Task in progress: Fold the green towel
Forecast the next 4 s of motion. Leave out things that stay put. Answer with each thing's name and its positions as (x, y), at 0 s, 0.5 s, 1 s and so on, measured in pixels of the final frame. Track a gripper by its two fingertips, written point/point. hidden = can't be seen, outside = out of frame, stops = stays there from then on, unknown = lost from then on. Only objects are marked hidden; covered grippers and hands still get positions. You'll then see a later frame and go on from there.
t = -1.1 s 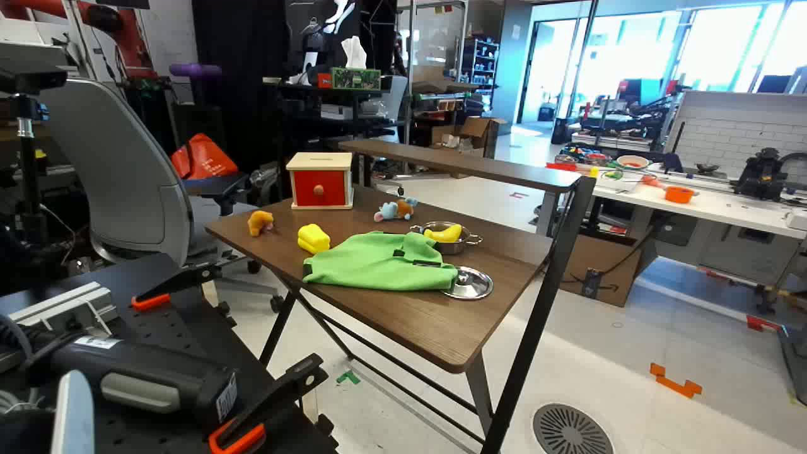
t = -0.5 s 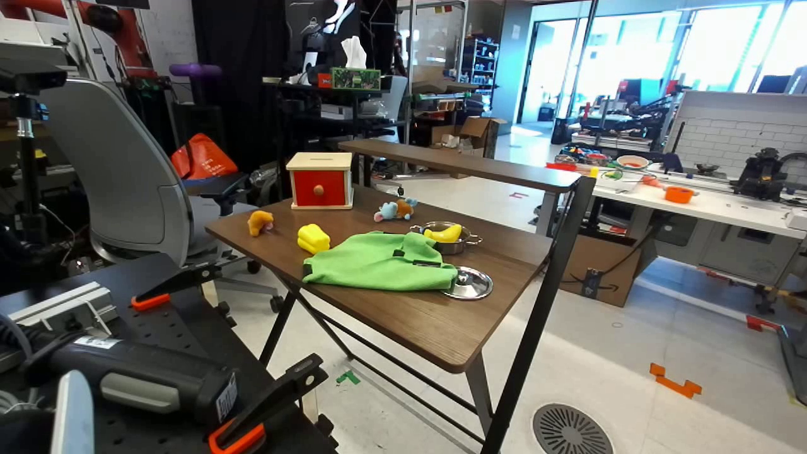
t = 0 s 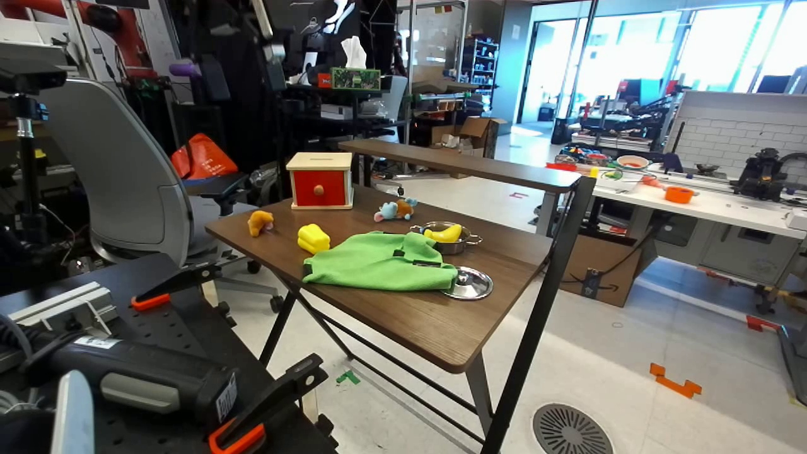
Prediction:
green towel: (381, 262) (381, 262) (381, 262) (381, 262) (371, 263) (357, 264) (361, 263) (373, 263) (377, 264)
yellow toy pepper: (313, 238) (313, 238) (313, 238) (313, 238) (308, 238) (301, 236) stops
robot gripper: (209, 103)/(276, 96) (236, 191)/(302, 186) (257, 242)/(321, 236) (267, 268)/(324, 261) (274, 275)/(307, 269) (277, 271)/(290, 267) (307, 240)/(317, 240) (371, 193)/(381, 192) (394, 198)/(408, 198)

